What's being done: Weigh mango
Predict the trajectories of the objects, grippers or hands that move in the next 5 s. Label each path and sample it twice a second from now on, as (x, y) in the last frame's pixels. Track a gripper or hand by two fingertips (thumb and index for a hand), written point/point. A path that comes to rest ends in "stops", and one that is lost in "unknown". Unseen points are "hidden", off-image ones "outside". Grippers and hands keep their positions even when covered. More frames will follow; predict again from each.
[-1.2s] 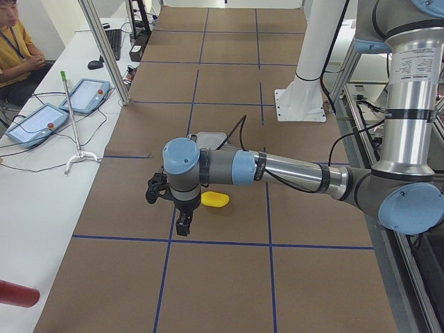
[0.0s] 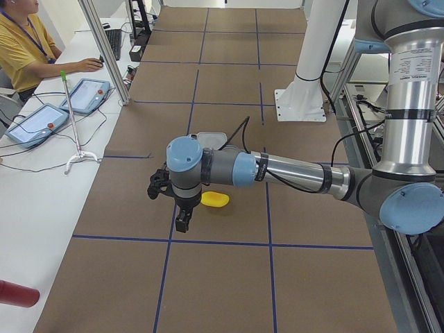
yellow mango: (215, 199) (215, 199) (215, 199) (215, 197) (212, 176) (209, 156) (207, 139) (209, 139) stops
black robot gripper: (181, 232)/(185, 226) (190, 223)/(193, 217) (198, 214)/(201, 208) (206, 204)/(208, 198) (205, 184)/(207, 178) (205, 163)/(205, 157) (204, 146)/(204, 140) (203, 144)/(203, 139) (201, 142)/(203, 137) (195, 175)/(197, 170) (188, 214)/(191, 209)
hand on the left: outside outside outside outside outside outside (94, 29)/(100, 26) (100, 29)/(105, 27) (105, 30)/(110, 29) (93, 39)/(98, 39) (79, 49)/(83, 50)

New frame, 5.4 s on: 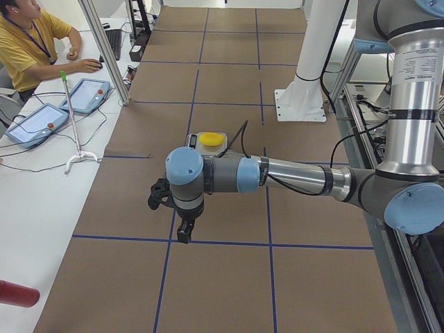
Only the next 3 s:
black robot gripper: (183, 243)/(187, 237) (193, 250)/(195, 244) (200, 255)/(202, 249) (199, 255)/(201, 248) (197, 254)/(199, 248) (195, 253)/(197, 247) (194, 253)/(196, 246)
hand on the right: (96, 62)/(103, 65) (93, 60)/(100, 62) (89, 57)/(96, 58) (84, 51)/(91, 54) (65, 28)/(72, 32) (58, 22)/(65, 26) (54, 19)/(60, 22)
hand on the left: (68, 57)/(72, 59) (68, 57)/(73, 59) (69, 57)/(73, 59) (69, 55)/(76, 57) (64, 32)/(62, 28) (59, 23)/(57, 23) (55, 17)/(54, 22)

